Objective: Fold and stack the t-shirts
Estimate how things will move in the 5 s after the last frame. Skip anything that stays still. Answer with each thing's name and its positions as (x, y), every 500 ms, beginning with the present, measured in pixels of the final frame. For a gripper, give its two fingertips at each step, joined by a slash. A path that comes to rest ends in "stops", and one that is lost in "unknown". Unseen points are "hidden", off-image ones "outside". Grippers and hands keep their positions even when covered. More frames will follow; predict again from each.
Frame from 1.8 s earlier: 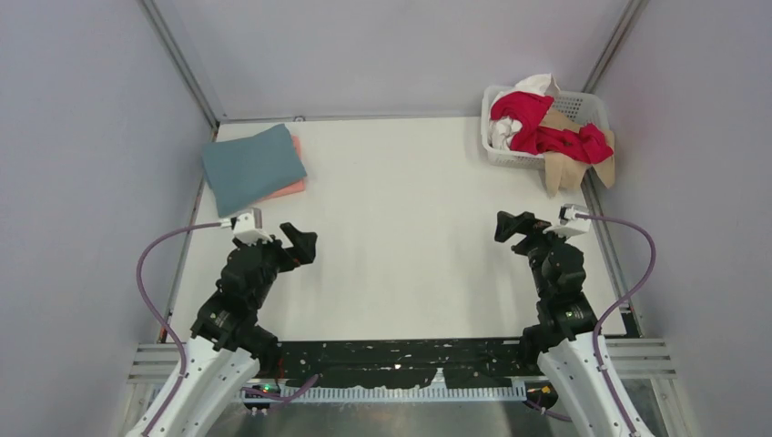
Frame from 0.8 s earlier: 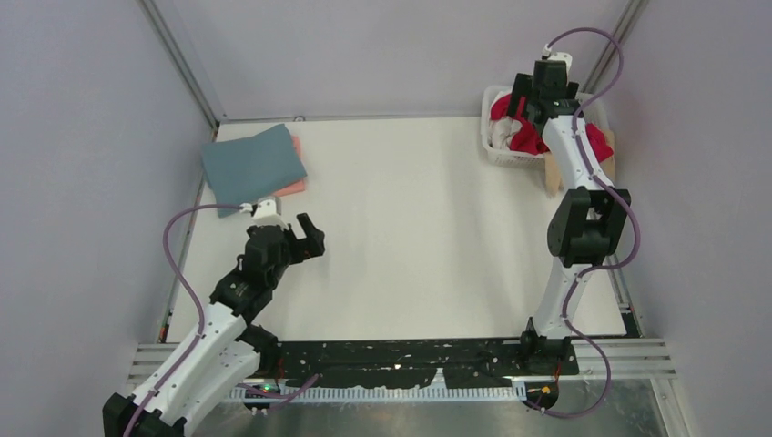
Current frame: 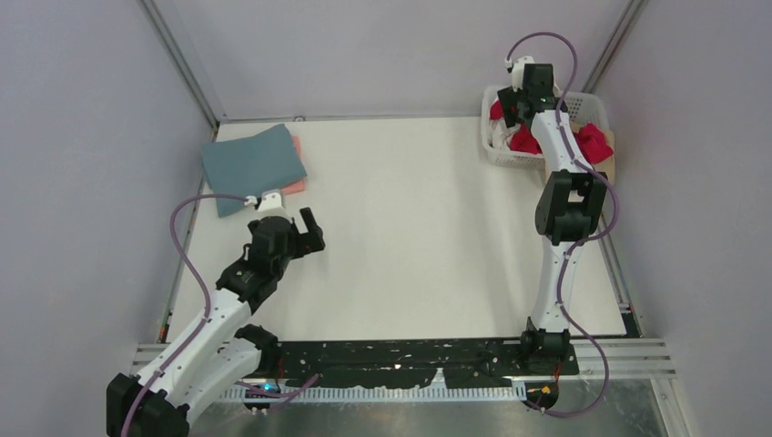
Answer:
red t-shirt: (549, 128) (553, 129) (556, 129) (563, 119) (582, 101) (613, 100) (564, 109) (423, 130) (409, 179) (417, 226) (417, 226)
robot's left gripper: (287, 237)/(319, 229) (286, 238)/(319, 229) (285, 236)/(318, 228) (284, 235)/(317, 226) (282, 236)/(315, 227) (279, 235)/(312, 226) (280, 236)/(314, 226) (270, 240)/(301, 228) (276, 248)/(307, 235) (329, 247)/(357, 241) (353, 244)/(372, 241)
robot's right gripper: (515, 115)/(543, 105) (530, 98)/(544, 95) (528, 104)/(535, 103) (555, 91)/(556, 91) (644, 30)/(645, 30) outside outside outside (496, 155)/(497, 155) (521, 233)/(522, 234) (523, 239)/(525, 240)

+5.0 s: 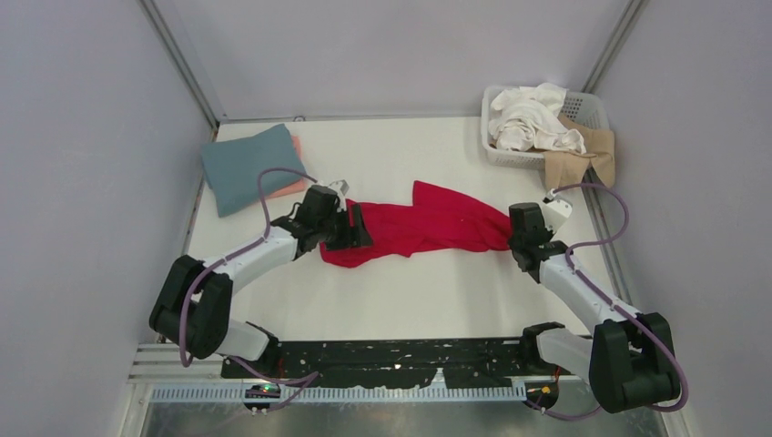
red t-shirt: (417, 226) (417, 226) (417, 225) (386, 199) (366, 229) (380, 269) (405, 280) (413, 282) stops
robot's left gripper: (355, 245)/(372, 242) (363, 244)/(372, 242) (364, 225)/(364, 225) (288, 157)/(288, 157) (145, 175)/(145, 175) (187, 150)/(187, 150) (302, 154)/(332, 152) (310, 177)/(343, 172) (345, 202)/(372, 191) (362, 202)/(386, 189) (377, 183)/(397, 167)
robot's right gripper: (523, 239)/(525, 240) (522, 239)/(523, 240) (515, 228)/(516, 229) (526, 138)/(526, 139) (584, 133)/(585, 132) (575, 156)/(575, 155) (480, 177)/(493, 185) (470, 167)/(498, 180) (460, 207)/(488, 217) (459, 216)/(488, 226) (461, 217)/(490, 227)

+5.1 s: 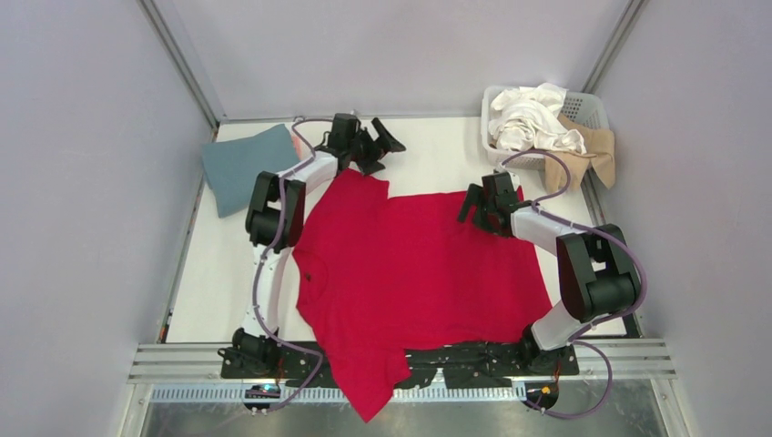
red t-shirt: (413, 279) (413, 279) (413, 278) (414, 276) (413, 264) (410, 246) stops
robot's left gripper: (388, 164)/(405, 146) (374, 155)/(400, 142) (323, 231)/(355, 222) (324, 239)/(354, 228) (326, 222)/(354, 210) (322, 199)/(349, 186) (321, 176)/(348, 164) (336, 244)/(370, 247) (338, 326)/(366, 340) (342, 353)/(359, 363) (346, 353)/(346, 353)
robot's right gripper: (461, 218)/(490, 228) (466, 218)/(496, 227) (474, 215)/(505, 224) (474, 228)/(504, 237) (473, 214)/(502, 223) (468, 200)/(497, 209) (472, 193)/(502, 202) (493, 215)/(524, 227) (500, 221)/(532, 235) (512, 226)/(542, 243) (523, 256)/(549, 281)

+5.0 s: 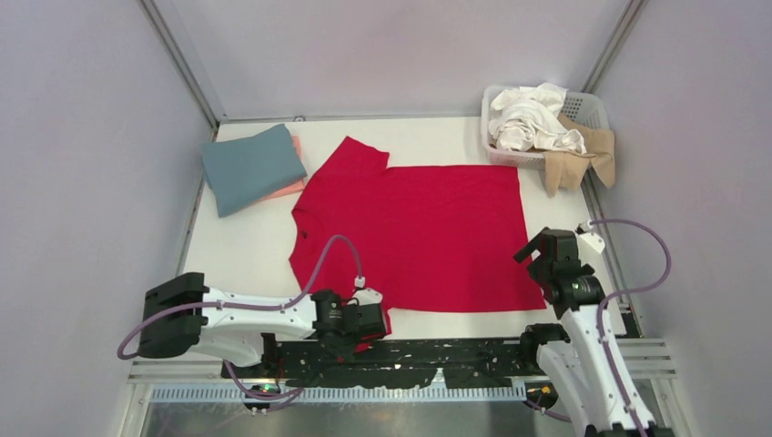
red t-shirt: (409, 240) (409, 239) (409, 238) (409, 238) (409, 238) (409, 231) (407, 223) (405, 217) stops
robot's left gripper: (346, 354)/(346, 354) (344, 343)/(344, 343) (342, 333)/(342, 333) (343, 328)/(343, 328) (343, 319)/(343, 319) (348, 286)/(348, 286) (339, 254)/(339, 254) (337, 230)/(337, 230) (337, 221)/(337, 221) (320, 206)/(351, 201) (344, 236)/(373, 230)
robot's right gripper: (524, 255)/(550, 279) (503, 286)/(528, 312) (502, 285)/(525, 312) (513, 288)/(524, 301) (519, 295)/(520, 296) (515, 273)/(515, 273) (511, 250)/(511, 250) (512, 233)/(512, 233) (514, 232)/(515, 232) (513, 209)/(536, 231) (477, 215)/(504, 229)

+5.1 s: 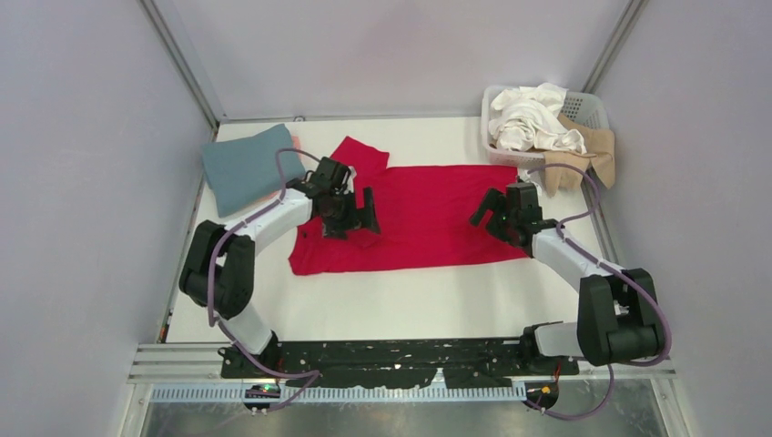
red t-shirt: (405, 215) (405, 215) (405, 215) (405, 215) (405, 215) (404, 220) (402, 237) (401, 255) (401, 265) (398, 273) (397, 274)
robot's left gripper: (350, 237)/(379, 230) (352, 242)/(380, 235) (363, 220)/(391, 212) (363, 190)/(391, 183) (336, 231)/(366, 224) (332, 252)/(361, 244) (327, 278)/(356, 269) (319, 300)/(347, 288) (318, 311)/(346, 298) (312, 317)/(341, 304) (299, 248)/(331, 234)
robot's right gripper: (472, 219)/(499, 233) (470, 225)/(496, 239) (469, 225)/(496, 238) (473, 222)/(501, 235) (475, 217)/(503, 230) (474, 231)/(503, 244) (472, 265)/(501, 279) (477, 283)/(507, 298) (480, 286)/(510, 302) (480, 287)/(510, 304) (486, 235)/(515, 251)

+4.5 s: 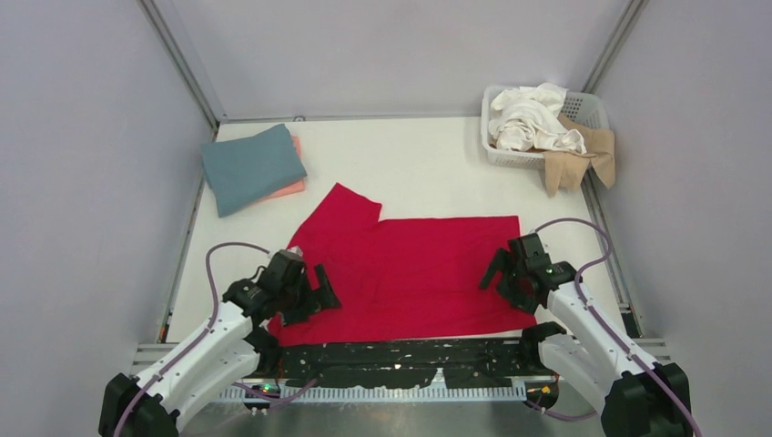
robot's left gripper: (310, 318)/(340, 305) (299, 238)/(331, 224) (323, 170)/(353, 161) (333, 182)/(360, 171) (335, 189)/(362, 177) (344, 196)/(356, 191) (346, 195)/(346, 195) stops
robot's right gripper: (481, 287)/(510, 304) (486, 231)/(517, 247) (484, 222)/(515, 233) (482, 219)/(513, 231) (480, 218)/(511, 230) (480, 220)/(511, 231) (482, 221)/(513, 233) (499, 201)/(529, 216) (504, 209)/(527, 219) (509, 214)/(520, 219) (514, 220)/(516, 221)

